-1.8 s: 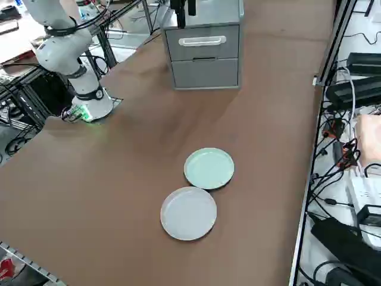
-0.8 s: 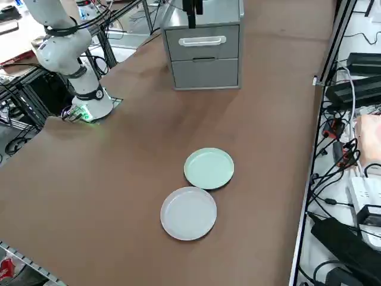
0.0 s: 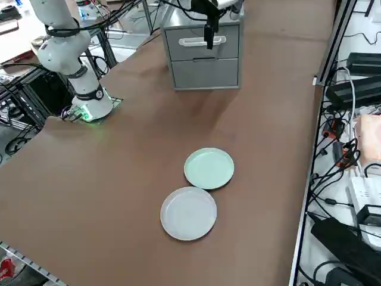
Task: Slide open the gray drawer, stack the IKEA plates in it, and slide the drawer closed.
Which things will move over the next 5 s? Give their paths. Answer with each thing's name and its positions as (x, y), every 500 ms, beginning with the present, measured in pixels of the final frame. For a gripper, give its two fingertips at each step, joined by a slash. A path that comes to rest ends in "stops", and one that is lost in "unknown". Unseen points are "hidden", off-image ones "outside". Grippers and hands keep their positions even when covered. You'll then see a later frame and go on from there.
gray drawer with white handle: (202, 43) (202, 43) (202, 43) (202, 43) (202, 43) (202, 43) (202, 43) (202, 45) (201, 49) (200, 52) (199, 55)
gripper: (210, 48)/(216, 31) (211, 51)/(217, 34) (208, 54)/(211, 36) (206, 53)/(208, 34) (206, 57)/(207, 38) (207, 58)/(208, 40) (206, 60)/(207, 42) (204, 64)/(205, 45) (200, 73)/(201, 54) (195, 80)/(196, 60) (192, 87)/(193, 66)

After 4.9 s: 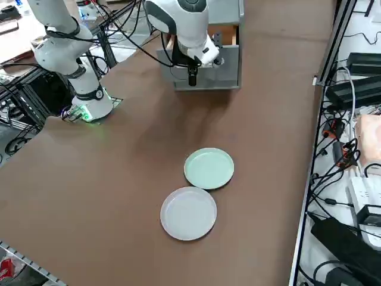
gripper: (193, 85)/(193, 65) (189, 89)/(190, 69) (187, 92)/(188, 72) (188, 94)/(188, 73) (192, 90)/(191, 68) (200, 121)/(200, 100) (201, 140)/(211, 122) (187, 156)/(203, 142) (177, 171)/(193, 161) (177, 177)/(190, 169) (180, 179)/(189, 173)

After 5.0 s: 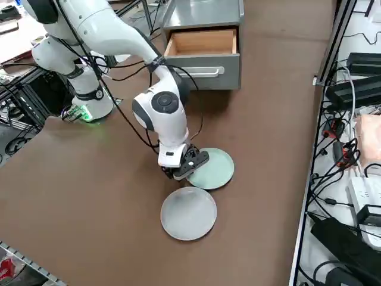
mint green plate: (209, 169) (211, 139) (214, 109) (216, 79) (209, 58) (201, 37) (198, 32) (198, 42) (199, 52) (199, 57) (199, 57)
gripper: (180, 179)/(189, 173) (188, 176)/(188, 175) (189, 152)/(189, 152) (192, 89)/(192, 89) (183, 36)/(183, 36) (184, 26)/(184, 26) (178, 38)/(178, 38) (180, 48)/(180, 48) (187, 48)/(188, 47) (183, 50)/(193, 43) (170, 51)/(184, 41)

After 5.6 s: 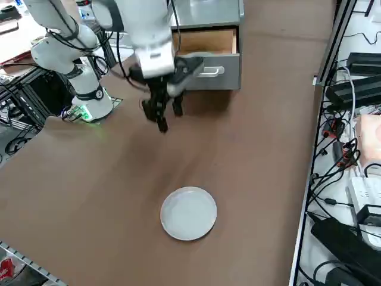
white plate: (189, 213) (189, 213) (189, 214) (190, 216) (191, 217) (194, 186) (197, 145) (199, 92) (201, 35) (199, 28) (195, 37)
gripper: (164, 131)/(179, 116) (161, 184)/(179, 168) (160, 228)/(178, 213) (161, 241)/(177, 228) (166, 239)/(172, 234) (170, 229)/(170, 229) (172, 174)/(172, 174) (170, 83)/(170, 83) (179, 29)/(179, 29) (183, 27)/(183, 27) (181, 39)/(181, 39)

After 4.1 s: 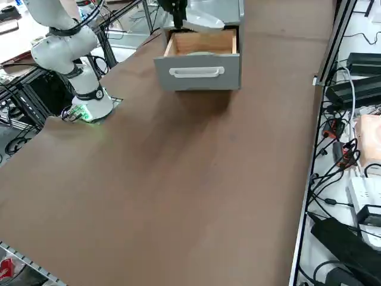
white plate: (201, 21) (198, 30) (195, 39) (195, 48) (198, 52) (200, 54) (201, 55) (201, 55) (201, 55) hidden hidden
gripper: (181, 25)/(181, 25) (182, 31)/(182, 31) (181, 40)/(181, 40) (182, 47)/(183, 47) (187, 52)/(187, 52) (185, 59)/(187, 57) (179, 52)/(193, 47) (174, 49)/(186, 41) (176, 69)/(182, 58) (185, 85)/(189, 71) (196, 90)/(199, 76)

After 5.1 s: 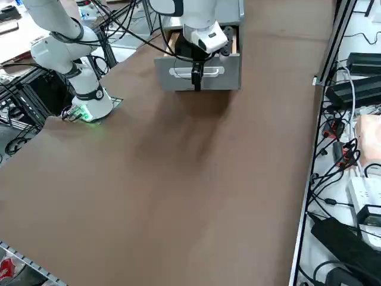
gray drawer with white handle: (198, 60) (198, 58) (199, 57) (199, 56) (200, 53) (201, 51) (201, 50) (201, 48) (202, 46) stops
gripper: (198, 90)/(200, 76) (200, 93)/(203, 80) (202, 89)/(204, 81) (206, 81)/(208, 74) (207, 76)/(209, 70) (208, 72)/(209, 66) (208, 68)/(209, 62) (206, 66)/(208, 61) (205, 60)/(207, 55) (205, 58)/(207, 53) (204, 57)/(207, 52)

